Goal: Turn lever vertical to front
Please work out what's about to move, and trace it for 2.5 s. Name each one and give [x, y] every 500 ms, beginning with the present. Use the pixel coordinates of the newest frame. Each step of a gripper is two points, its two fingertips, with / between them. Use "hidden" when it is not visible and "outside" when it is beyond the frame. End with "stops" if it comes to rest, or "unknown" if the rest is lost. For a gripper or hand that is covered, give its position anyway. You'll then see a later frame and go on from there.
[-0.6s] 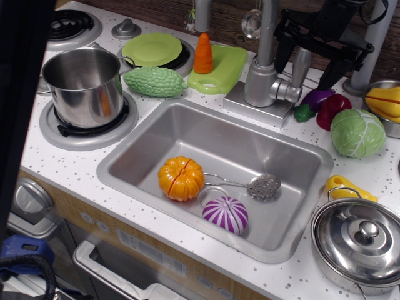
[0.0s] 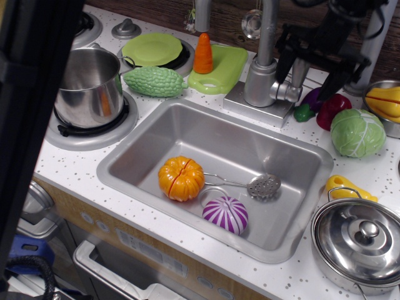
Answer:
silver faucet lever: [298, 75] [298, 75] [297, 76] [296, 79] [292, 90] [289, 97]
black gripper: [279, 82]/[321, 100] [283, 68]/[322, 87] [282, 66]/[315, 83] [283, 75]/[307, 85] [276, 96]/[300, 104] [271, 112]/[296, 119]

